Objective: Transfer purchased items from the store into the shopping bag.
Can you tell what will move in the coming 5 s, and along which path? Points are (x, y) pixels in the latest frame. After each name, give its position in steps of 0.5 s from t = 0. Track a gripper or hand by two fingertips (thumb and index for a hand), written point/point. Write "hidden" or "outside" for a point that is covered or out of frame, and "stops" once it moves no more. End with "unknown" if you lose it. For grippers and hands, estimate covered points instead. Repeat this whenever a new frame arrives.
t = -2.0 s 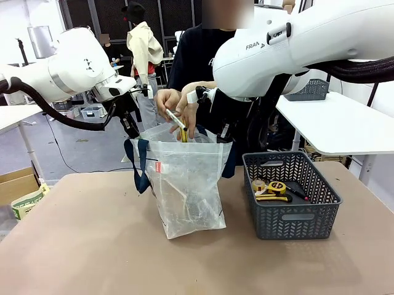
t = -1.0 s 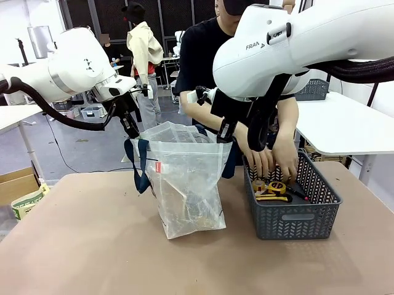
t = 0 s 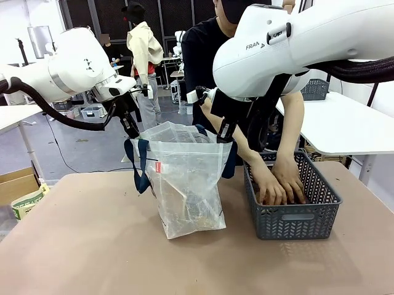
yellow tape measure: hidden hidden hidden (281, 195) (280, 181) (224, 128) (182, 102) hidden hidden hidden hidden
yellow and black utility knife: hidden (281, 199) (247, 141) (214, 83) (172, 81) hidden hidden hidden hidden hidden hidden
hand on the left: (281, 192)/(285, 203) (287, 194)/(291, 203) (252, 141)/(256, 149) (216, 88)/(222, 94) (177, 79)/(191, 84) (175, 86)/(178, 92) (179, 85)/(175, 92) (188, 81)/(184, 87) (187, 80)/(182, 88) (214, 115)/(213, 123) outside
hand on the right: (281, 188)/(292, 202) (287, 190)/(300, 201) (283, 189)/(297, 202) (279, 188)/(293, 202) (274, 174)/(292, 188) (223, 119)/(230, 143) (180, 91)/(186, 119) (167, 112)/(180, 128) (168, 111)/(176, 119) outside (268, 161)/(271, 168)

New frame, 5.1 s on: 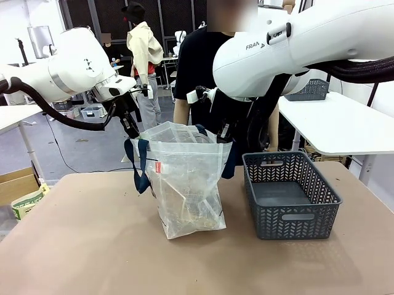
gray plastic basket: (291, 196) (291, 196) (291, 196) (291, 196) (291, 196) (294, 189) (282, 168) (271, 153) (286, 131) (314, 110) (335, 102)
hand on the left: outside outside outside outside outside outside (243, 133)/(243, 144) (237, 127)/(239, 139) (253, 117)/(256, 129) (283, 106)/(289, 118) (313, 102)/(323, 110)
hand on the right: (268, 161)/(271, 168) (273, 162)/(277, 168) (266, 160)/(269, 167) (269, 147)/(271, 157) (272, 152)/(268, 163) (274, 146)/(272, 157) (269, 133)/(267, 142) (259, 120)/(258, 130) outside outside (303, 94)/(304, 99)
robot's left gripper: (142, 145)/(142, 145) (142, 145)/(142, 145) (142, 145)/(142, 145) (142, 145)/(142, 145) (142, 145)/(142, 145) (142, 145)/(142, 145) (142, 145)/(142, 145) (142, 145)/(142, 145) (142, 145)/(142, 145) (147, 140)/(147, 140) (161, 132)/(161, 132)
robot's right gripper: (220, 152)/(220, 152) (220, 152)/(220, 152) (220, 152)/(220, 152) (220, 152)/(220, 152) (220, 152)/(220, 152) (220, 152)/(220, 152) (220, 152)/(220, 152) (220, 152)/(220, 152) (220, 152)/(220, 152) (210, 150)/(210, 150) (200, 148)/(200, 148)

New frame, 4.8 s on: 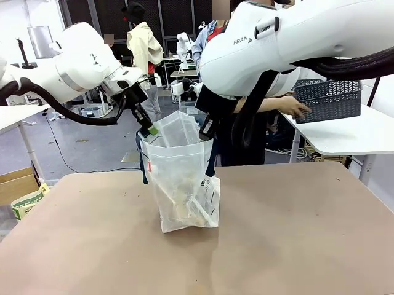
translucent shopping bag with blue handles: (181, 174) (183, 173) (183, 173) (184, 172) (185, 171) stops
gray plastic basket: (327, 101) (348, 104) (351, 110) stops
hand on the left: (301, 102)/(311, 111) (332, 101)/(342, 109) (337, 104)/(346, 113) (316, 121)/(321, 129) (278, 147)/(277, 153) (268, 159)/(264, 164) (268, 160)/(264, 165) (267, 161)/(262, 167) (273, 162)/(268, 167) (275, 160)/(269, 165) (270, 157)/(263, 161)
hand on the right: (293, 93)/(296, 97) (317, 95)/(316, 101) (319, 105)/(319, 113) outside outside outside outside outside outside outside outside
robot's left gripper: (156, 134)/(156, 134) (165, 132)/(165, 132) (166, 133)/(166, 132) (171, 131)/(170, 131) (178, 131)/(178, 131) (180, 132)/(179, 132) (180, 127)/(180, 127) (180, 128)/(180, 128) (187, 131)/(186, 131) stops
robot's right gripper: (202, 147)/(201, 147) (197, 147)/(197, 147) (197, 147)/(197, 147) (195, 146)/(194, 146) (193, 143)/(192, 143) (193, 144)/(192, 144) (193, 144)/(193, 145) (193, 144)/(193, 144) (192, 144)/(192, 144) (187, 140)/(187, 141) (188, 141)/(188, 141)

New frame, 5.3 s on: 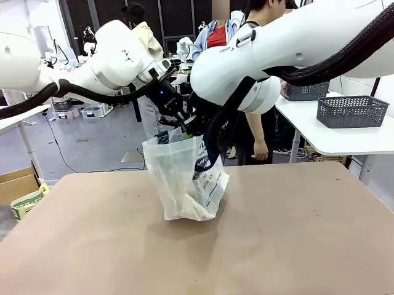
gray plastic basket: (306, 90) (313, 91) (326, 93) (331, 98) stops
hand on the left: (266, 155)/(259, 159) (269, 155)/(262, 159) (269, 156)/(262, 159) (266, 157)/(258, 160) (264, 158)/(256, 161) (263, 159)/(255, 162) (262, 161)/(254, 163) (261, 157)/(254, 160) (260, 156)/(253, 158) (239, 150)/(237, 154) (234, 141)/(234, 147)
hand on the right: (286, 85)/(288, 97) (293, 87)/(294, 97) (304, 87)/(305, 100) (310, 90)/(310, 105) outside outside outside outside outside outside (235, 127)/(230, 133)
robot's left gripper: (192, 130)/(192, 130) (196, 129)/(196, 129) (196, 129)/(196, 129) (192, 125)/(192, 126) (190, 133)/(190, 133) (189, 133)/(189, 133) (189, 134)/(189, 134) (190, 133)/(189, 133) (191, 132)/(190, 133) (195, 125)/(188, 132) (190, 124)/(182, 132)

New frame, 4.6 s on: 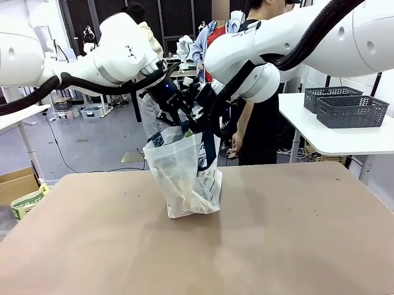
hand on the left: (234, 148)/(233, 153) (234, 140)/(235, 146) (234, 141)/(235, 148) (234, 142)/(235, 149) (235, 145)/(236, 152) stops
hand on the right: outside (235, 127)/(230, 133) (235, 130)/(229, 137) (235, 131)/(228, 138) (236, 132)/(230, 141) stops
robot's left gripper: (195, 124)/(188, 132) (187, 126)/(179, 134) (183, 127)/(175, 135) (176, 115)/(168, 123) (174, 124)/(165, 129) (174, 109)/(159, 118) (165, 112)/(144, 123) (166, 122)/(145, 133) (166, 122)/(145, 133) (177, 117)/(157, 129) (187, 117)/(167, 129)

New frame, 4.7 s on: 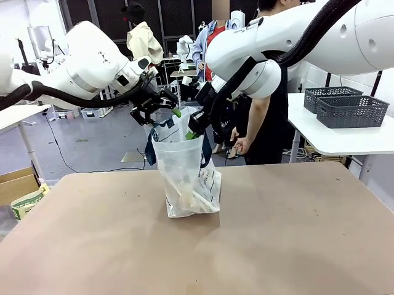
robot's left gripper: (180, 117)/(160, 129) (187, 117)/(167, 129) (189, 118)/(169, 130) (195, 113)/(176, 127) (202, 117)/(183, 131) (205, 116)/(187, 130) (205, 119)/(193, 129) (201, 125)/(197, 128) (196, 125)/(196, 126) stops
robot's right gripper: (188, 139)/(188, 139) (187, 140)/(187, 140) (187, 140)/(186, 140) (185, 143)/(185, 143) (183, 143)/(183, 143) (182, 143)/(182, 143) stops

